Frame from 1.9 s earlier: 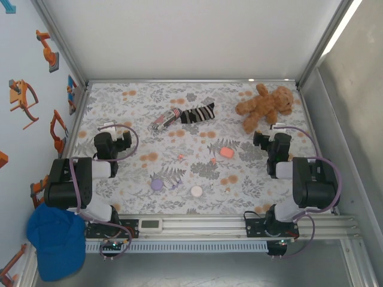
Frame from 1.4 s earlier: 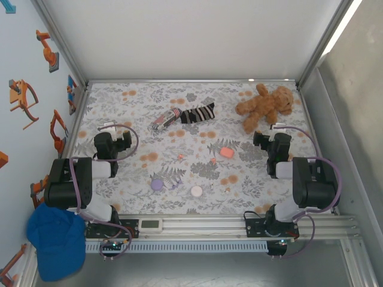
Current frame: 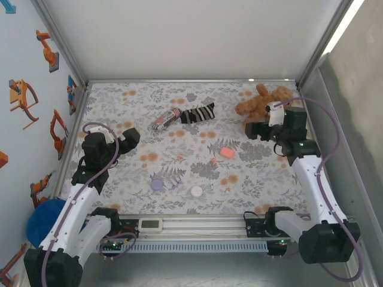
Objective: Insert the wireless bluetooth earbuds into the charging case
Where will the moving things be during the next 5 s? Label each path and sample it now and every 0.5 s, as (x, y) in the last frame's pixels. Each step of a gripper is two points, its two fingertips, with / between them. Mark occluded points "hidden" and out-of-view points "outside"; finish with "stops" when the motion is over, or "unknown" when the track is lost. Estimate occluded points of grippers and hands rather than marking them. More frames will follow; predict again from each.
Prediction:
coral charging case: (227, 152) (227, 152) (227, 152) hidden hidden hidden hidden (225, 149) (216, 143) (211, 142) (209, 142)
robot's left gripper: (118, 138)/(135, 131) (132, 148)/(147, 141) (131, 150)/(146, 143) (128, 154)/(144, 146) (127, 155)/(143, 147) (128, 155)/(144, 147) (128, 155)/(144, 147) (133, 153)/(148, 146) (157, 141)/(168, 139) (180, 139)/(187, 140) (195, 141)/(202, 143)
robot's right gripper: (248, 125)/(267, 123) (237, 143)/(256, 135) (230, 153)/(242, 140) (227, 158)/(236, 145) (225, 162)/(233, 149) (226, 161)/(231, 152) (226, 157)/(230, 150) (224, 153)/(227, 146) (215, 145)/(218, 136) (209, 146)/(212, 136) (209, 147)/(211, 136)

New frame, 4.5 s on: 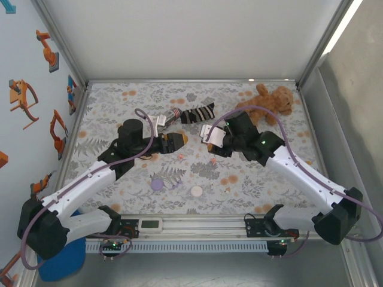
coral charging case: (211, 142) (209, 142) (207, 141) (206, 141) (206, 140) (196, 138) (181, 133) (181, 132) (187, 134) stops
robot's left gripper: (179, 139)/(187, 140) (195, 141)/(202, 143) (203, 142)/(208, 143) (206, 143)/(209, 144) (206, 143)/(208, 143) (191, 141)/(193, 141) (178, 138)/(180, 139) (178, 135)/(179, 137) (185, 139)/(186, 142) stops
robot's right gripper: (209, 146)/(212, 136) (209, 147)/(211, 136) (209, 146)/(211, 136) (209, 146)/(211, 136) (208, 148)/(212, 134) (210, 150)/(218, 131) (212, 145)/(224, 129) (204, 137)/(212, 123) (197, 142)/(203, 128) (194, 139)/(200, 127) (194, 134)/(201, 123)

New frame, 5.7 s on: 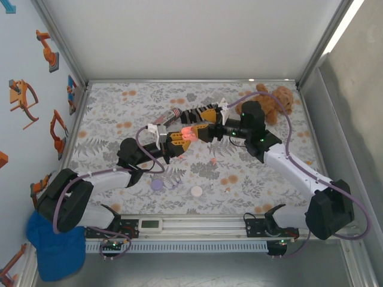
coral charging case: (190, 133) (184, 136) (170, 142) (167, 145) (165, 147) (164, 148) stops
robot's left gripper: (189, 139)/(189, 143) (182, 143)/(183, 147) (168, 148)/(170, 152) (164, 150)/(167, 154) (163, 152)/(165, 156) (162, 153)/(164, 157) stops
robot's right gripper: (193, 128)/(201, 116) (201, 127)/(209, 118) (200, 131)/(208, 128) (191, 142)/(197, 141) (180, 150)/(187, 148) (176, 156)/(182, 153) (177, 158)/(182, 155) (177, 159)/(182, 156) (178, 158)/(181, 156) (177, 157)/(180, 155) (182, 153)/(184, 151)

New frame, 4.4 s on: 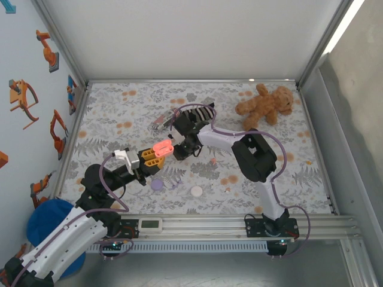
coral charging case: (163, 148) (162, 149) (164, 150) (170, 146) (175, 143) stops
coral earbud: hidden hidden hidden (193, 126) (188, 128) (180, 134) (176, 139) (174, 142) stops
robot's left gripper: (161, 153)/(163, 157) (160, 154)/(162, 158) (161, 155)/(164, 159) (166, 150)/(169, 154) (173, 148)/(175, 152) (175, 148)/(177, 152) stops
robot's right gripper: (177, 157)/(180, 155) (180, 155)/(182, 153) (189, 140)/(191, 138) (195, 128)/(197, 126) (189, 131)/(191, 128) (181, 135)/(183, 132) (177, 142)/(178, 138) (175, 144)/(176, 140) (175, 145)/(177, 140) (174, 147)/(179, 136) (180, 142)/(195, 122)

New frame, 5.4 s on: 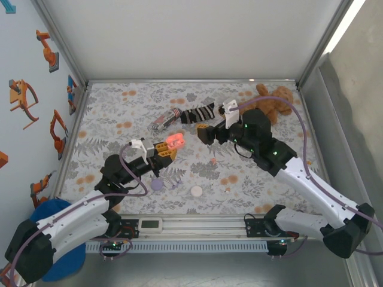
coral charging case: (175, 141) (173, 142) (172, 143) (172, 144) (172, 144) (172, 144) (171, 145) (170, 145) (171, 145) (177, 144) (183, 142)
robot's left gripper: (174, 147)/(176, 151) (170, 149)/(172, 152) (170, 149)/(172, 153) (170, 150)/(172, 153) (170, 150)/(172, 153) (169, 150)/(171, 153) (169, 150)/(171, 154) (169, 150)/(171, 154) (169, 151)/(171, 154) (175, 151)/(177, 154) (182, 147)/(184, 150)
robot's right gripper: (198, 126)/(217, 113) (205, 140)/(221, 136) (211, 154)/(221, 154) (210, 159)/(219, 160) (208, 159)/(215, 159) (207, 159)/(212, 159) (208, 160)/(211, 160) (209, 160)/(211, 160) (209, 153)/(212, 153) (210, 137)/(212, 136) (202, 129)/(204, 128)

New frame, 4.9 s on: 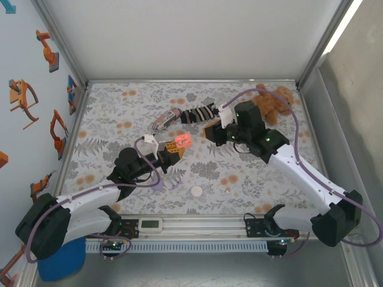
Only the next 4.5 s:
robot's right gripper: (203, 130)/(206, 128) (194, 129)/(196, 127) (191, 131)/(192, 129) (189, 134)/(191, 132) (188, 137)/(190, 134) (187, 139)/(192, 132) (191, 132)/(205, 117) (204, 126)/(218, 120) (206, 131)/(216, 124) (205, 132)/(211, 124)

